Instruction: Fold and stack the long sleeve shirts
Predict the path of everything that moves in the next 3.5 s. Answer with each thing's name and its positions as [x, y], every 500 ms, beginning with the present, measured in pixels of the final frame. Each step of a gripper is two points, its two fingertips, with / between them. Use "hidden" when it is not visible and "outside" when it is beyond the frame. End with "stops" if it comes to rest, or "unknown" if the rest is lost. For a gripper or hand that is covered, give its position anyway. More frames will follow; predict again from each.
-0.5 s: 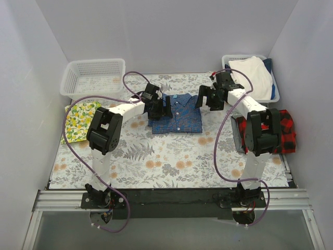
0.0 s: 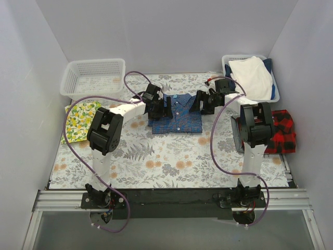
blue checked shirt: [176, 114] [183, 120] [190, 126] [206, 133] [240, 132] [260, 129] [264, 130] [264, 130]
robot's left gripper: [159, 118]/[172, 117] [159, 119]/[172, 117] [156, 119]/[171, 117] [149, 104]/[166, 101] [146, 106]/[162, 103] [146, 105]/[162, 102] [142, 106]/[159, 102] [142, 106]/[159, 102]
robot's right gripper: [189, 111]/[199, 114] [186, 114]/[188, 114] [190, 119]/[190, 119] [225, 135]/[225, 135] [266, 130]/[266, 130] [287, 126]/[288, 126] [283, 113]/[301, 120] [241, 101]/[259, 103]

